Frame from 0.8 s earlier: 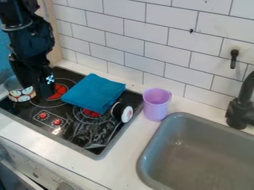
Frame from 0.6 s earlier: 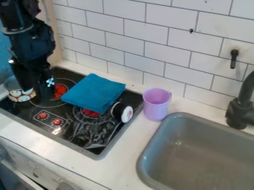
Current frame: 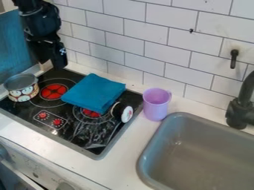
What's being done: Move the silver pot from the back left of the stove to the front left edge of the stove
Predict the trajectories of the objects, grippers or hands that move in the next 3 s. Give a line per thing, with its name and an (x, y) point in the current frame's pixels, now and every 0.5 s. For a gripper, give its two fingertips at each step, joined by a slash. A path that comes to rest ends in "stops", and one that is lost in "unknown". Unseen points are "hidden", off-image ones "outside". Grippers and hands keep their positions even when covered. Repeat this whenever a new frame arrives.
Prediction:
silver pot with patterned sides: (21, 88) (21, 88) (21, 88) (21, 88) (17, 96) (13, 106) (10, 109)
black robot gripper: (43, 63)/(60, 69) (33, 63)/(49, 68) (30, 68)/(47, 72) (27, 73)/(44, 79) (18, 83)/(39, 93) (12, 91)/(34, 102) (9, 90)/(31, 102)

